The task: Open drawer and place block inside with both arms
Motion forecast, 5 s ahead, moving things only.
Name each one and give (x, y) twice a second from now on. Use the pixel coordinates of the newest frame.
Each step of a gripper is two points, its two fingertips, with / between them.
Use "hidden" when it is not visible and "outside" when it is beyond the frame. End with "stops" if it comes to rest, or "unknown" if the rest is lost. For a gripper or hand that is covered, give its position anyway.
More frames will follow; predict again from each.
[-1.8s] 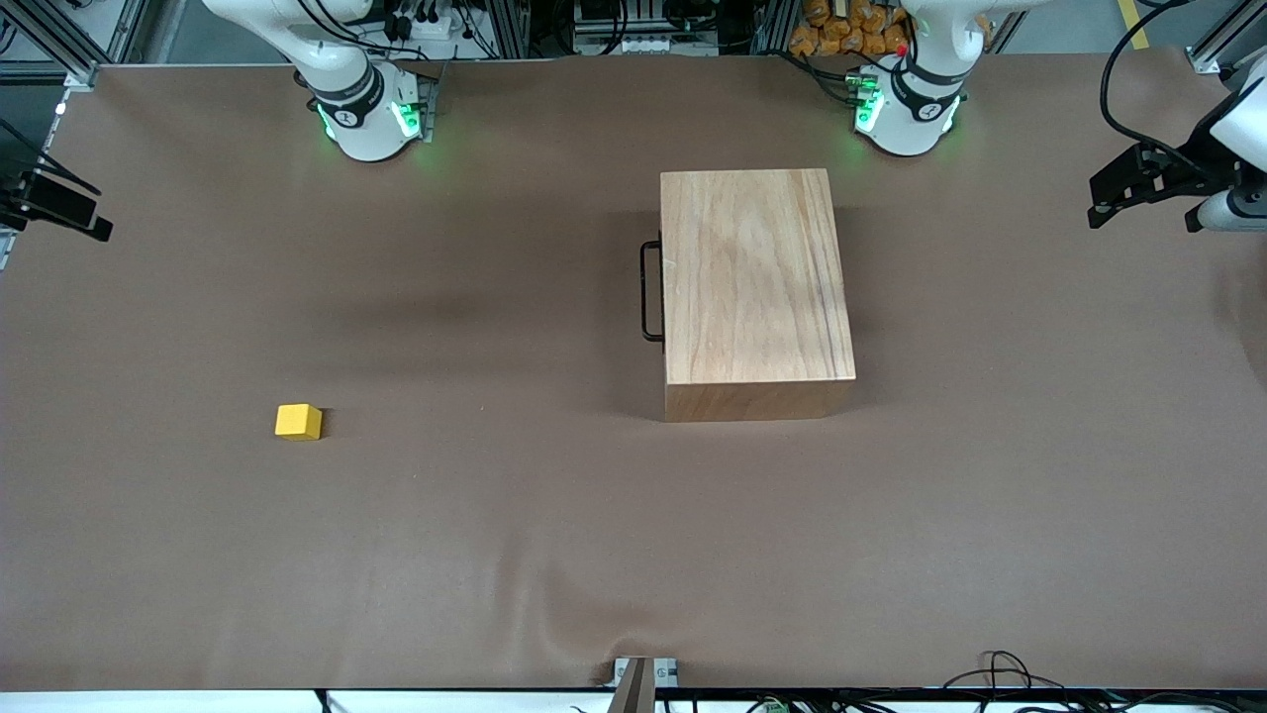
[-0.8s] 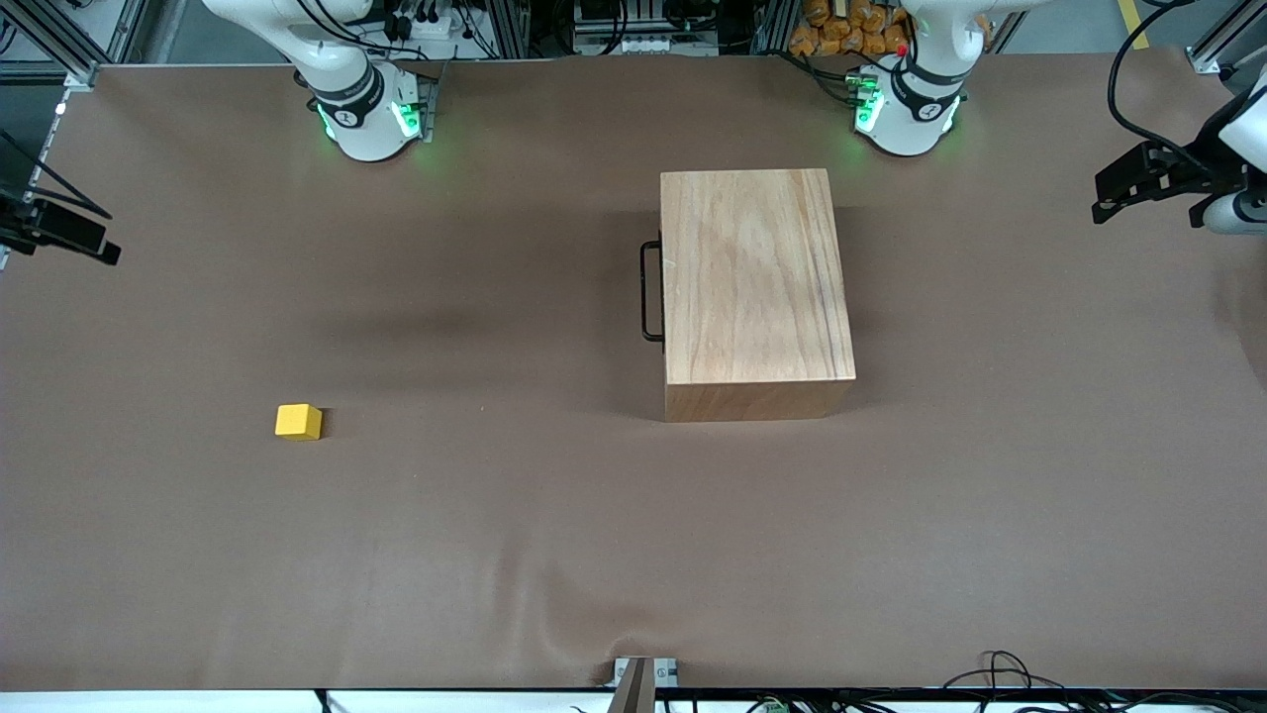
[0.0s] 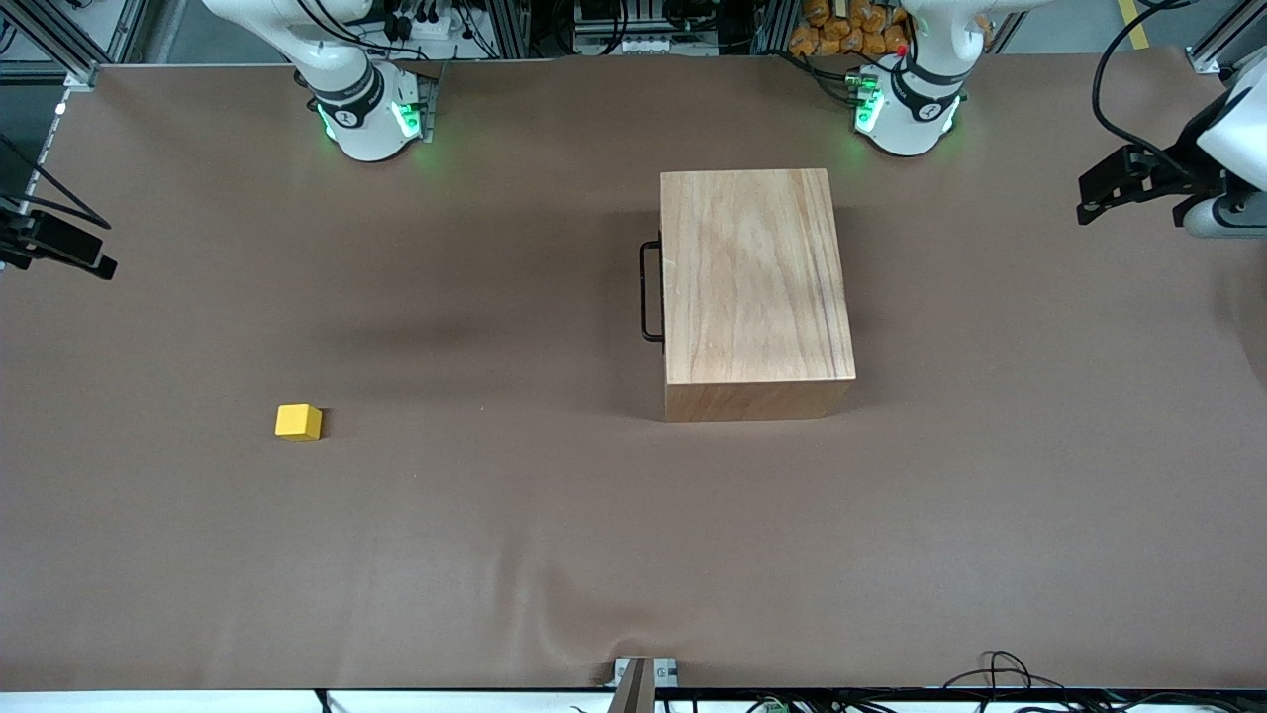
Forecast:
robot's left gripper: (1084, 217)/(1173, 218) (1012, 223)/(1099, 223) (926, 243)/(1010, 240) (823, 254)/(903, 248) (714, 251)/(789, 246) (662, 260)/(732, 257) (641, 266)/(706, 259) (611, 284)/(672, 280) (589, 297)/(647, 294) stops
robot's right gripper: (32, 262)/(110, 271) (34, 263)/(111, 272) (34, 263)/(111, 272) (37, 265)/(114, 273) (39, 265)/(116, 274) (45, 266)/(123, 274) (55, 256)/(131, 263) (55, 255)/(131, 262) (54, 255)/(131, 262) (57, 257)/(134, 265) (66, 265)/(141, 273)

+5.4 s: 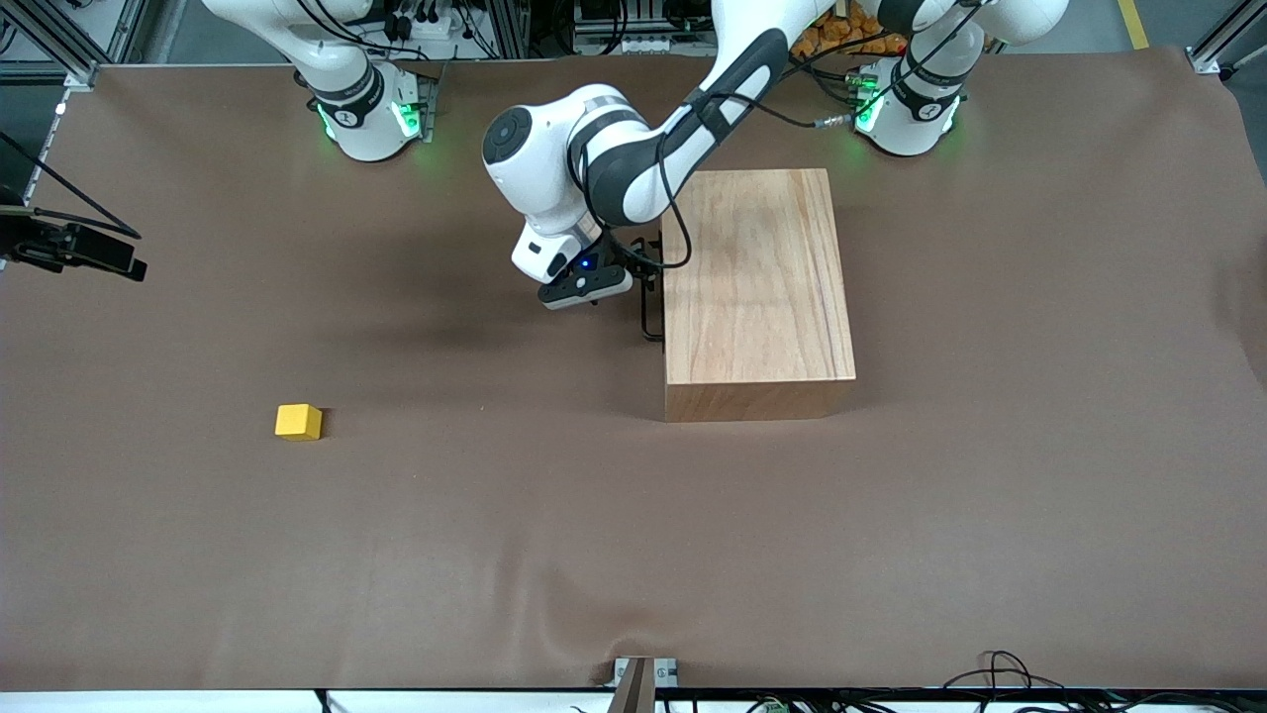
wooden drawer with black handle: (740, 289) (740, 289) (735, 289) (718, 289) (697, 289) (675, 289) (657, 289) (644, 289) (631, 289) stops
robot's left gripper: (595, 299)/(647, 285) (594, 303)/(646, 290) (587, 303)/(639, 291) (570, 307)/(621, 298) (549, 303)/(601, 297) (522, 295)/(575, 293) (507, 293)/(562, 293) (499, 294)/(554, 296) (463, 274)/(519, 281) (471, 285)/(537, 288) (667, 344)/(746, 327)
robot's right gripper: (66, 265)/(141, 273) (66, 265)/(141, 273) (67, 265)/(142, 273) (67, 265)/(142, 272) (67, 265)/(142, 272) (67, 265)/(142, 273) (69, 295)/(144, 302) (93, 356)/(168, 362) (125, 397)/(198, 402) (175, 417)/(235, 426) (225, 432)/(280, 433)

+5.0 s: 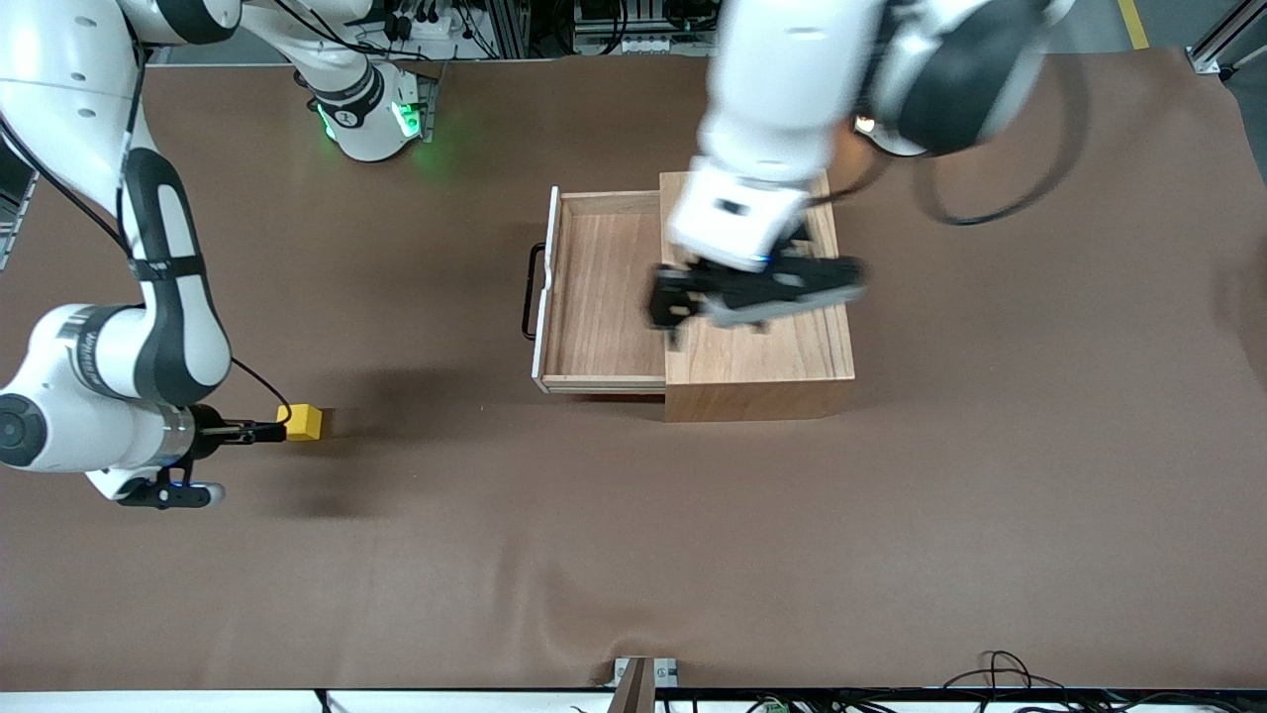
yellow block: (299, 422) (299, 422) (299, 422) (298, 421) (297, 420) (332, 412) (440, 373) (530, 325) (585, 295) (617, 281) (619, 281)
robot's left gripper: (669, 344)/(748, 327) (865, 329)/(950, 320) (1033, 286)/(1122, 278) (1097, 255)/(1189, 243) (1115, 241)/(1209, 228) (1112, 244)/(1202, 234) (1117, 239)/(1207, 229) (1116, 246)/(1206, 237) stops
robot's right gripper: (225, 432)/(280, 433) (258, 423)/(309, 419) (269, 418)/(319, 414) (283, 419)/(312, 417) (279, 411)/(308, 406) (311, 421)/(343, 409) (433, 365)/(467, 357) (512, 315)/(547, 313) (573, 285)/(608, 283) (599, 271)/(633, 271) (600, 269)/(643, 268)

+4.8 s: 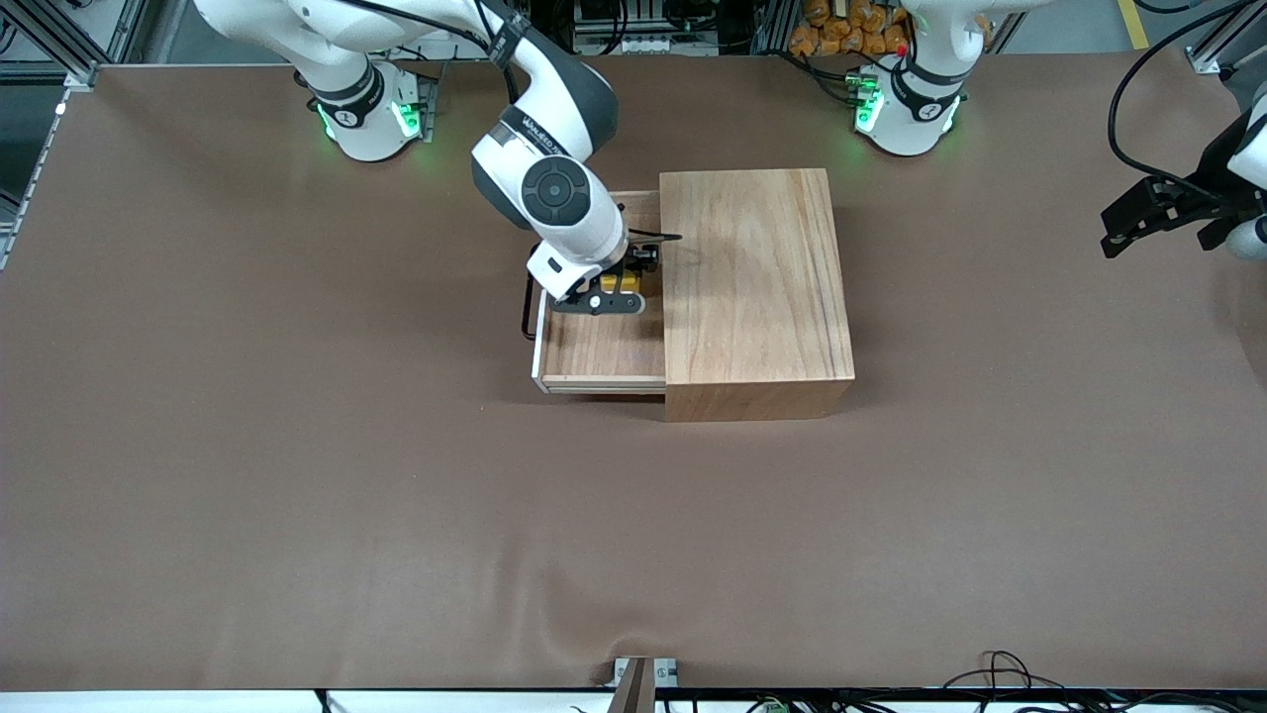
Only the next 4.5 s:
robot's left gripper: (1110, 251)/(1200, 243) (1109, 256)/(1198, 247) (1103, 257)/(1192, 249) (1084, 255)/(1174, 250) (1073, 263)/(1163, 259) (1079, 269)/(1169, 265) (1084, 268)/(1175, 264) (1075, 261)/(1164, 258) (1052, 232)/(1141, 232) (1045, 217)/(1133, 215)
robot's right gripper: (606, 269)/(638, 269) (591, 270)/(647, 269) (565, 284)/(622, 286) (482, 332)/(541, 333) (310, 325)/(376, 326) (173, 305)/(244, 296) (44, 246)/(120, 242) (22, 230)/(97, 228) (5, 228)/(86, 227) (18, 233)/(101, 230)

